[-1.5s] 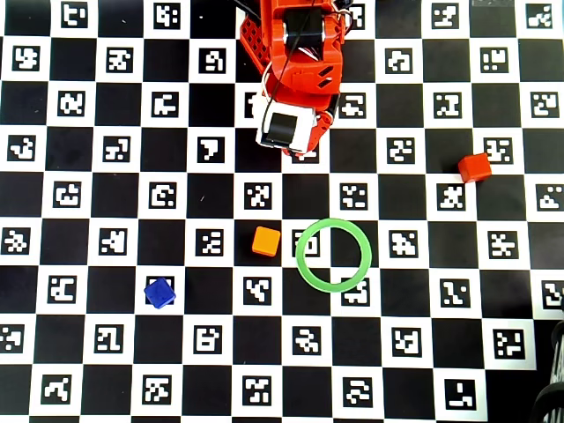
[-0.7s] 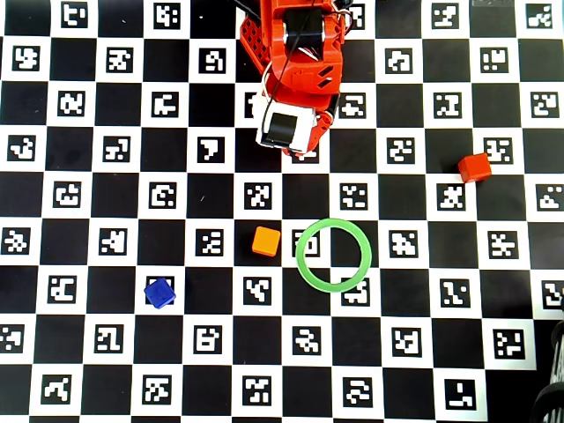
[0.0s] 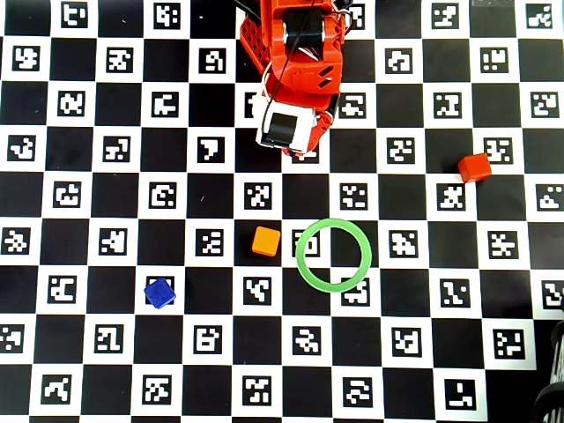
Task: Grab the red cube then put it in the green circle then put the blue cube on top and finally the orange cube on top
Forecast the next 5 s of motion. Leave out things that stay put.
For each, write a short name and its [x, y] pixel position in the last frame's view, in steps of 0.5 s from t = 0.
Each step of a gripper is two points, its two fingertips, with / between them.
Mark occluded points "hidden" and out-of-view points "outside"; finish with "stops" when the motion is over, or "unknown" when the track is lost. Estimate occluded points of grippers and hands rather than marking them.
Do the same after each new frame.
red robot gripper: [293, 154]/[299, 155] [293, 154]/[299, 155] [293, 154]/[299, 155] [297, 151]/[303, 153] [301, 149]/[308, 152] [362, 138]/[371, 156] [436, 126]/[450, 161] [498, 128]/[513, 187] [494, 140]/[498, 199] [484, 149]/[486, 210] [484, 151]/[491, 216]

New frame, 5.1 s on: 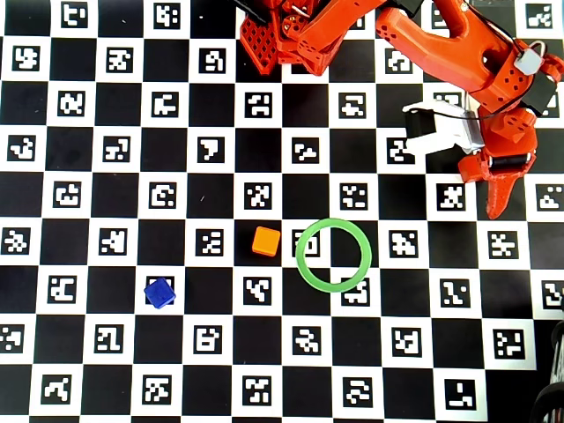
red robot gripper: [484, 152]/[492, 218] [479, 153]/[490, 219] [476, 154]/[487, 214] [474, 154]/[481, 188] [473, 159]/[480, 187] [405, 193]/[408, 222] [350, 221]/[349, 251] [346, 235]/[344, 265] [341, 239]/[339, 268] stops

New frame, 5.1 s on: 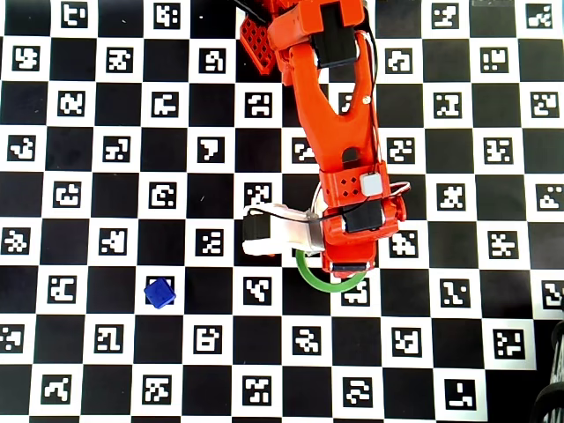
red robot gripper: [340, 237]/[339, 266] [320, 240]/[318, 277] [300, 243]/[296, 289] [273, 248]/[269, 301] [219, 261]/[220, 317] [166, 273]/[170, 332] [158, 278]/[168, 337] [154, 280]/[175, 338] [152, 281]/[181, 333] [156, 276]/[177, 315] [159, 271]/[174, 297]

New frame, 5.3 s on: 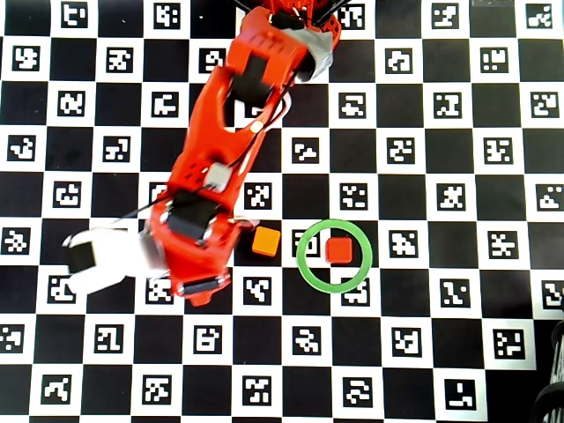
red robot gripper: [193, 271]/[201, 301] [315, 236]/[316, 266] [360, 225]/[358, 255] [353, 231]/[352, 261] [347, 236]/[345, 266] [343, 238]/[341, 268] [343, 236]/[339, 283] [324, 230]/[319, 283] [301, 224]/[296, 279] [281, 221]/[276, 278] [274, 226]/[271, 285]

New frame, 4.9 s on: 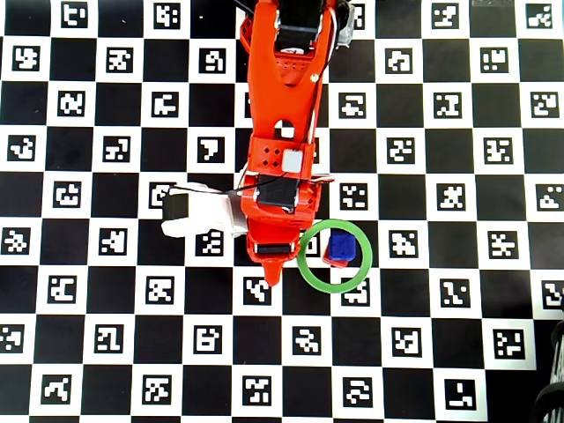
red robot gripper: [275, 226]/[271, 285] [271, 227]/[269, 287] [269, 227]/[259, 286] [269, 227]/[257, 272] [287, 229]/[281, 259] [316, 231]/[313, 262] [338, 235]/[336, 266] [349, 242]/[346, 273] [349, 238]/[345, 269] [347, 236]/[344, 267] [345, 224]/[340, 274]

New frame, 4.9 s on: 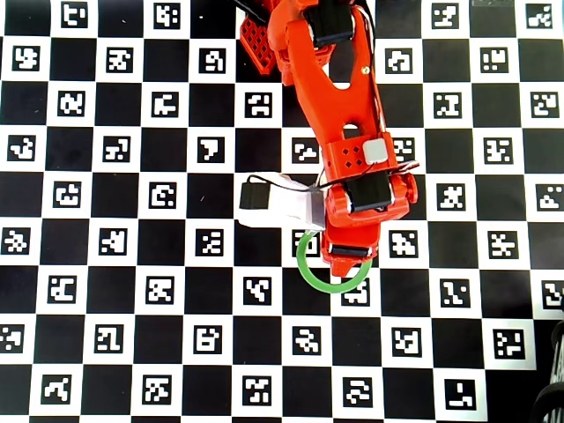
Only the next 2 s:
red robot gripper: [346, 229]/[340, 276] [337, 205]/[340, 266] [282, 194]/[289, 208] [282, 182]/[288, 184] [292, 161]/[298, 161]

